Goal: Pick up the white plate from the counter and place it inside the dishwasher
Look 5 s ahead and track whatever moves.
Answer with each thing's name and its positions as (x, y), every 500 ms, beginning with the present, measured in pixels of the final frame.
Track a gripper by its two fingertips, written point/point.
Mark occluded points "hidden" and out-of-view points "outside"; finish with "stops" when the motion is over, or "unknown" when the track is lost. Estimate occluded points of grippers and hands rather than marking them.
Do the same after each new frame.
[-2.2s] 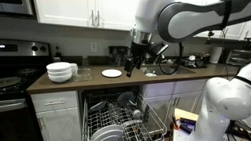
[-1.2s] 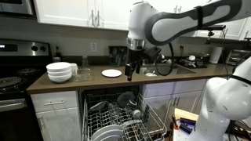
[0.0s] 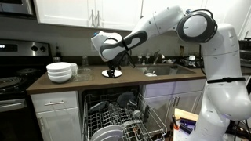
gripper: (120, 70)/(115, 77) (120, 70)/(115, 78) (117, 66)/(112, 74) (117, 66)/(113, 73) (116, 67)/(112, 75) (114, 67)/(109, 75) (113, 67)/(109, 75) (112, 69)/(109, 77) (112, 70)/(109, 78) (111, 69)/(110, 77) (111, 71)/(110, 76)

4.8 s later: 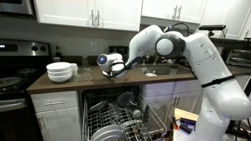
white plate: (112, 73) (113, 72) (112, 70) (112, 64) (113, 56) (113, 54) (111, 57) (109, 61) (107, 65) (105, 70) (100, 76)
gripper: (111, 69)/(110, 76) (111, 73)/(111, 75) (111, 72)/(111, 72) (110, 66)/(110, 66) (110, 56)/(109, 57) (113, 52)/(112, 52) (108, 58)/(108, 58) (108, 60)/(108, 60) (106, 65)/(105, 66) (104, 69)/(104, 70) (102, 74)/(102, 74)

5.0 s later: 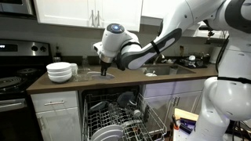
white plate: (100, 76) (102, 74) (102, 74) (102, 77) (102, 81) (101, 89) (101, 97) (102, 105) (108, 113) (108, 116) (106, 117)
gripper: (102, 74)/(102, 74) (103, 72)/(103, 73) (104, 72)/(103, 73) (104, 75)/(104, 76) (103, 79)/(103, 80) (103, 85)/(103, 85) (102, 94)/(102, 95) (105, 98)/(105, 99) (111, 105)/(111, 105) (111, 108)/(111, 109) (110, 109)/(110, 110)

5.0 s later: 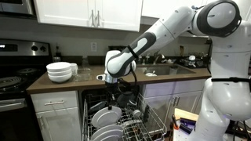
white plate: (106, 117) (106, 118) (106, 119) (107, 121) (109, 123) (108, 126) (106, 127) (105, 128) (106, 130) stops
gripper: (110, 109)/(110, 110) (109, 110)/(109, 110) (109, 111)/(109, 111) (110, 114)/(110, 114) (111, 115)/(111, 116) (110, 118)/(110, 119) (108, 119)/(108, 120) (107, 119)/(107, 120) (105, 117)/(107, 121) (104, 113)/(106, 120) (100, 103)/(102, 111)

